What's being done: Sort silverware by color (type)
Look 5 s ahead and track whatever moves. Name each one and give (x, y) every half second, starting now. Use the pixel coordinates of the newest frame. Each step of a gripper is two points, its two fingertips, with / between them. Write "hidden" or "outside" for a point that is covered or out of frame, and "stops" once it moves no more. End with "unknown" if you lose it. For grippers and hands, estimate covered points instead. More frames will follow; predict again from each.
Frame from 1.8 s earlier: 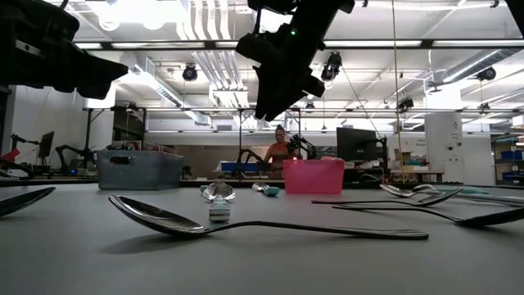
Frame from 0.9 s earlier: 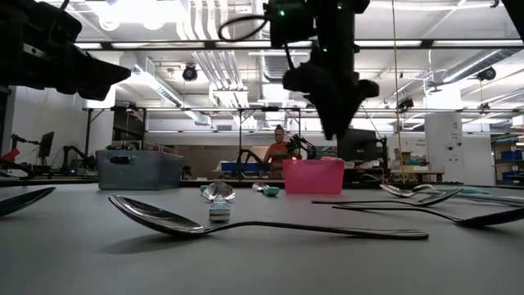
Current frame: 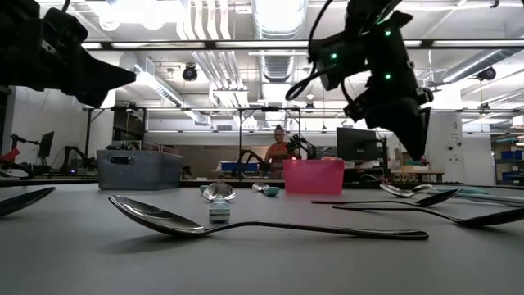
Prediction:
silver metal spoon: (395, 200) (395, 200) (395, 200) (395, 200) (395, 200) (392, 200) (350, 164) (276, 108) (233, 91) (213, 98) (201, 120)
robot's left gripper: (134, 79)/(134, 79) (134, 80)/(134, 80) (135, 80)/(135, 80) (135, 81)/(135, 81) (135, 81)/(135, 81) (135, 82)/(135, 82) (136, 82)/(136, 82) (138, 75)/(138, 75) (141, 63)/(139, 59) (150, 75)/(148, 64) (154, 110)/(154, 100)
robot's right gripper: (420, 159)/(423, 155) (388, 157)/(393, 159) (360, 153)/(367, 158) (383, 176)/(379, 176) (389, 203)/(386, 200) (388, 214)/(387, 214) (344, 167)/(344, 167) (253, 100)/(253, 100) (230, 89)/(230, 89) (218, 103)/(218, 103) (205, 126)/(205, 125)

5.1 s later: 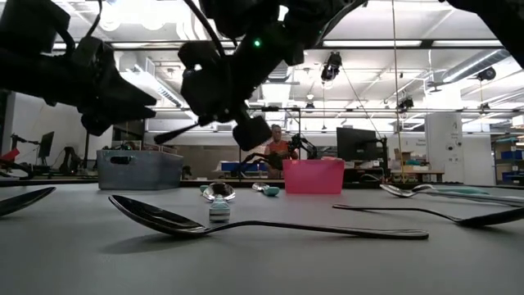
silver metal spoon: (199, 125) (192, 114) (186, 103) (179, 93) (176, 83) (172, 73) (173, 70) (176, 68) (177, 67) (177, 67) (182, 79)
robot's left gripper: (154, 114)/(155, 104) (161, 118)/(162, 109) (167, 120)/(168, 116) (175, 106)/(175, 106) (177, 85)/(177, 85) (168, 70)/(168, 70) stops
robot's right gripper: (202, 121)/(202, 121) (182, 96)/(182, 96) (179, 95)/(179, 95) (183, 98)/(179, 94) (192, 89)/(188, 80) (195, 66)/(195, 62) (199, 40)/(199, 39) (234, 30)/(235, 30) (239, 60)/(242, 65) (208, 67)/(216, 83) (201, 74)/(202, 76)

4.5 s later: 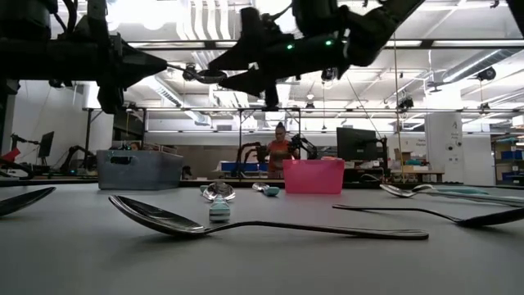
silver metal spoon: (177, 67) (182, 79) (188, 91) (200, 102) (210, 113) (193, 122) (181, 118) (180, 117) (182, 103) (175, 58) (164, 35)
robot's left gripper: (166, 64)/(166, 64) (167, 67)/(167, 67) (166, 97)/(166, 93) (163, 112)/(164, 103) (186, 78)/(186, 66) (186, 113)/(187, 108) (186, 119)/(188, 116) (188, 117)/(188, 117) (188, 102)/(188, 102) (183, 59)/(183, 59) (170, 22)/(170, 22)
robot's right gripper: (208, 67)/(216, 83) (201, 74)/(202, 76) (217, 92)/(217, 92) (241, 100)/(241, 100) (229, 101)/(229, 101) (210, 108)/(210, 108) (204, 102)/(204, 102) (202, 101)/(202, 101) (197, 67)/(200, 69) (198, 3)/(199, 8) (192, 0)/(195, 7)

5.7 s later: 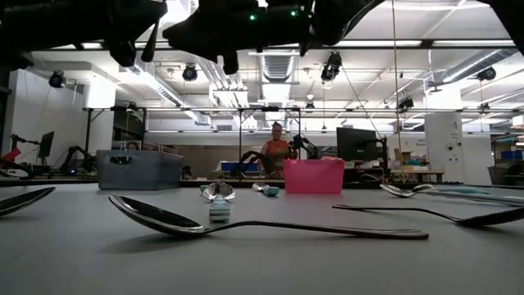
silver metal spoon: (158, 19) (156, 21) (157, 25) (165, 29) (181, 39) (188, 45) (189, 46) (189, 45) (186, 50) (167, 69) (147, 88)
robot's left gripper: (167, 8)/(167, 7) (167, 6)/(167, 6) (169, 8)/(169, 8) (172, 20)/(172, 17) (173, 40)/(174, 33) (185, 41)/(189, 37) (191, 44)/(194, 40) (193, 41)/(194, 41) (192, 42)/(192, 41) (184, 54)/(184, 54) (156, 87)/(156, 87)
robot's right gripper: (166, 34)/(170, 40) (145, 42)/(149, 48) (144, 46)/(144, 47) (150, 57)/(150, 57) (177, 81)/(177, 81) (191, 91)/(191, 91) (191, 91)/(191, 91) (190, 91)/(190, 91) (190, 95)/(197, 96) (225, 83)/(232, 82) (241, 87)/(247, 85)

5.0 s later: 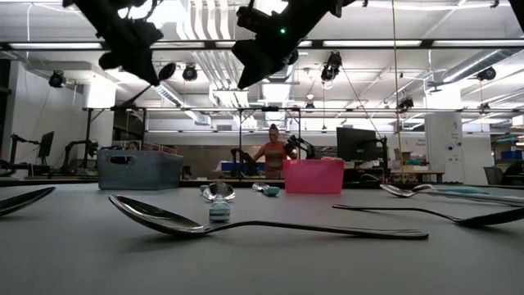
silver metal spoon: (147, 88) (142, 121) (138, 136) (138, 147) (138, 151) (140, 151) (142, 152) (141, 156) (141, 166) stops
robot's left gripper: (156, 87)/(156, 87) (148, 122)/(148, 122) (142, 137)/(142, 137) (143, 150)/(143, 150) (146, 149)/(146, 149) (148, 153)/(148, 153) (151, 152)/(151, 152) stops
robot's right gripper: (241, 87)/(247, 85) (241, 86)/(247, 84) (243, 87)/(249, 86) (246, 89)/(253, 88) (246, 89)/(253, 88) (251, 94)/(258, 93) stops

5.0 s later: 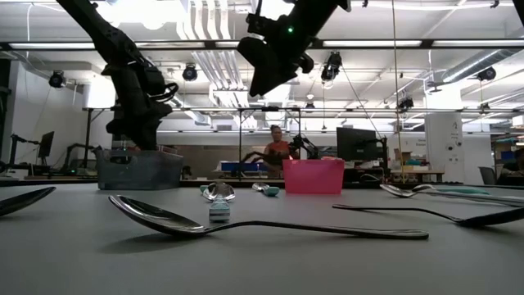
robot's left gripper: (148, 153)/(152, 151) (161, 114)/(164, 109) (155, 92)/(156, 86) (159, 77)/(157, 70) (157, 70)/(154, 63) (161, 76)/(158, 71) (163, 69)/(160, 63) (163, 69)/(160, 63) (163, 69)/(160, 63) (165, 75)/(162, 69) (166, 78)/(163, 72)
robot's right gripper: (252, 95)/(259, 95) (247, 93)/(255, 95) (239, 91)/(248, 96) (260, 86)/(272, 100) (377, 101)/(394, 108) (411, 113)/(421, 115) (391, 121)/(404, 122) (373, 129)/(383, 130) (365, 129)/(376, 130) (325, 125)/(339, 130) (221, 71)/(236, 90)

